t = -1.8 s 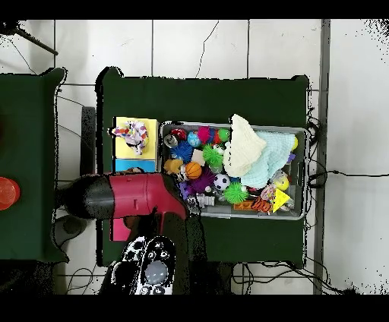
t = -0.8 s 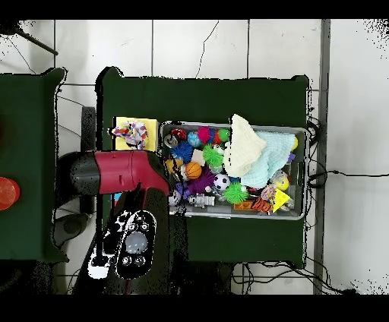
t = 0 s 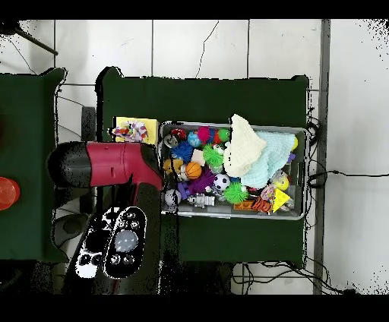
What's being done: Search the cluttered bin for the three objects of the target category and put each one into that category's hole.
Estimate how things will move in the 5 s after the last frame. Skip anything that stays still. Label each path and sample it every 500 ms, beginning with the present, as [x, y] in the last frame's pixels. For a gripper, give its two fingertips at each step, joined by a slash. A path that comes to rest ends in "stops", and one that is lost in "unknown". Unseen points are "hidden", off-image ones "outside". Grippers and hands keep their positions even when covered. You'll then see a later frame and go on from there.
gripper: [117, 153]/[130, 151] [114, 152]/[127, 150] [117, 146]/[130, 145] [127, 139]/[128, 139] [129, 137]/[129, 137] [128, 136]/[128, 136] [126, 130]/[126, 130] [128, 128]/[128, 128] [134, 125]/[134, 125] [146, 127]/[146, 127] [142, 138]/[142, 138]

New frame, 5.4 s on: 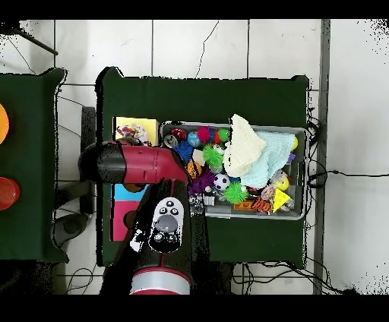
gripper: [138, 145]/[138, 145] [139, 143]/[139, 143] [140, 140]/[140, 140] [140, 137]/[140, 137] [140, 137]/[140, 137] [139, 139]/[139, 139] [138, 142]/[138, 142] [137, 144]/[137, 144] stops

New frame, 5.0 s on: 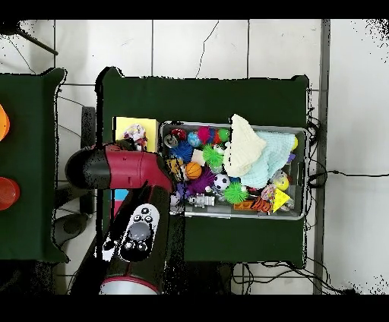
gripper: [135, 145]/[135, 145] [131, 151]/[131, 151] [131, 154]/[131, 154] [130, 150]/[130, 150] [129, 146]/[129, 146] [123, 137]/[123, 137] [123, 136]/[123, 136] [129, 137]/[129, 137] [139, 150]/[139, 150] [142, 150]/[142, 150] [138, 146]/[138, 146]

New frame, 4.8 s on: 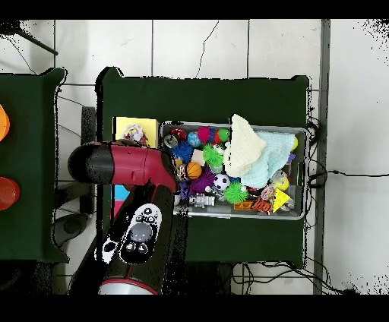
gripper: [140, 147]/[140, 147] [136, 146]/[136, 146] [135, 144]/[135, 144] [136, 141]/[136, 141] [136, 137]/[136, 137] [137, 132]/[137, 132] [138, 137]/[138, 137] [139, 144]/[139, 144] [136, 149]/[136, 149] [133, 149]/[133, 149] [129, 135]/[129, 135]

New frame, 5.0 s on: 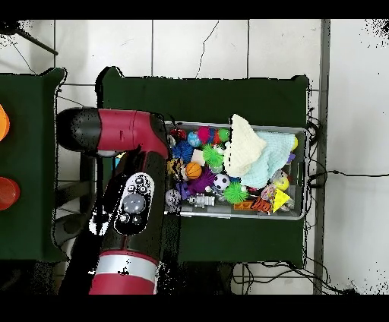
gripper: [129, 135]/[129, 135] [127, 127]/[127, 127] [131, 129]/[131, 129] [144, 134]/[144, 134] [144, 133]/[144, 133] [144, 132]/[144, 132] [143, 132]/[143, 132] [134, 134]/[134, 134] [137, 139]/[137, 139] [141, 129]/[141, 129] [142, 129]/[142, 129]

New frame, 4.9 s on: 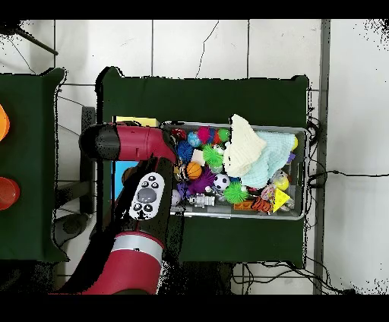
gripper: [142, 129]/[142, 129] [143, 129]/[143, 129] [144, 133]/[144, 133] [140, 138]/[140, 138] [125, 141]/[125, 141] [120, 138]/[120, 138] [129, 135]/[129, 135] [139, 135]/[139, 135] [142, 134]/[142, 134] [144, 135]/[144, 135] [143, 142]/[143, 142]

